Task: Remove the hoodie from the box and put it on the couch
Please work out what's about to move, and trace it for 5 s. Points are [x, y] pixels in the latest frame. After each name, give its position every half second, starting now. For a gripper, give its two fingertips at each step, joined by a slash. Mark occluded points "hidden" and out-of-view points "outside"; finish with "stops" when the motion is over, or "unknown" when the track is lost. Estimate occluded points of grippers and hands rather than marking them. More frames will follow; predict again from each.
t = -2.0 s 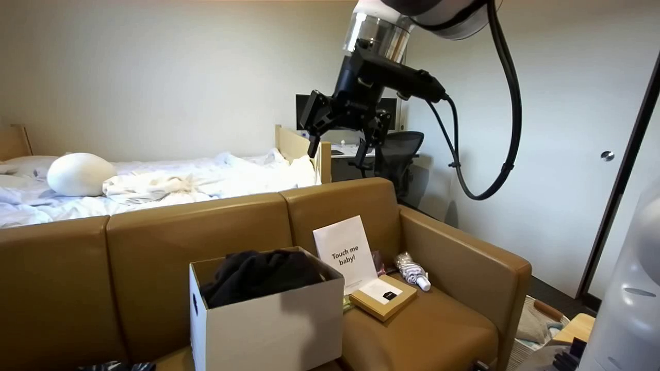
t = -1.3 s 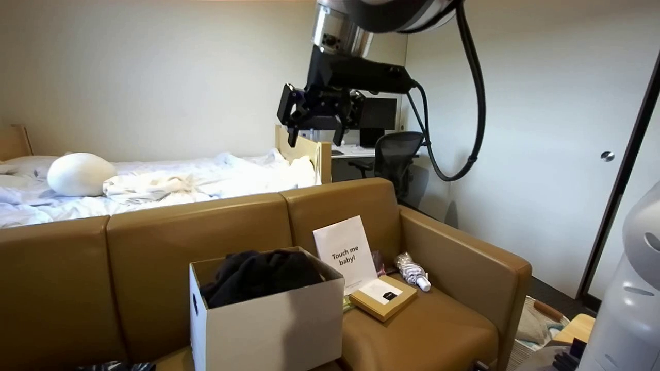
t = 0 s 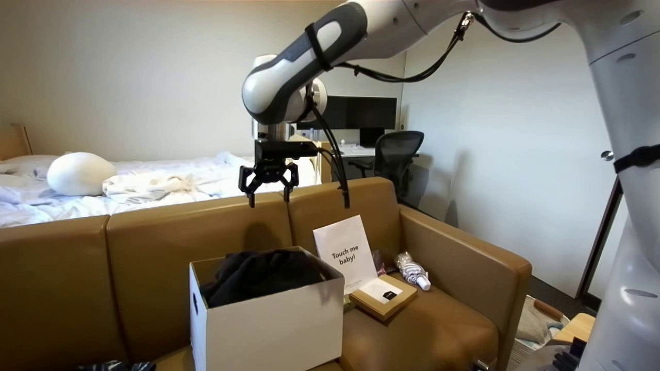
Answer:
black hoodie: [264, 288] [264, 288] [264, 288] [264, 289] [264, 290] [264, 291] [263, 288] [262, 285] [263, 273] [267, 249] [275, 214]
gripper: [285, 201]/[254, 206] [286, 211]/[255, 215] [292, 223]/[262, 227] [286, 251]/[256, 254] [295, 294]/[266, 303] [282, 305]/[267, 311] [274, 309]/[270, 310] [270, 278]/[267, 279] [267, 224]/[264, 225] [272, 176]/[268, 178] [285, 120]/[281, 121]

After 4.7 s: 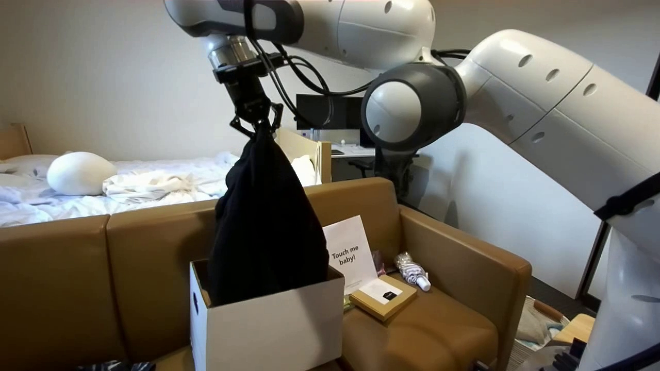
black hoodie: [268, 237] [286, 193] [323, 149] [385, 127] [455, 131] [460, 170] [424, 227] [387, 284] [375, 303] stops
gripper: [275, 150]/[271, 152] [300, 93]/[296, 94] [339, 37]/[334, 37] [408, 7]/[403, 6] [477, 10]/[473, 8] [425, 51]/[421, 50] [409, 84]/[404, 83] [419, 85]/[400, 79] [423, 83]/[393, 78] [364, 82]/[335, 80] [308, 107]/[279, 103]

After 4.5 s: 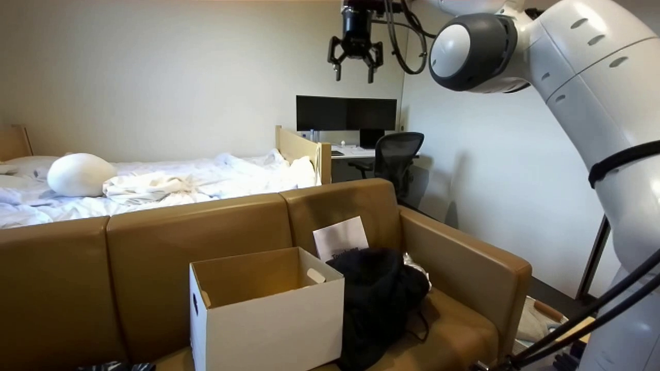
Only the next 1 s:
gripper: [370, 82]/[340, 80] [311, 104]/[282, 100] [301, 119]/[272, 115]

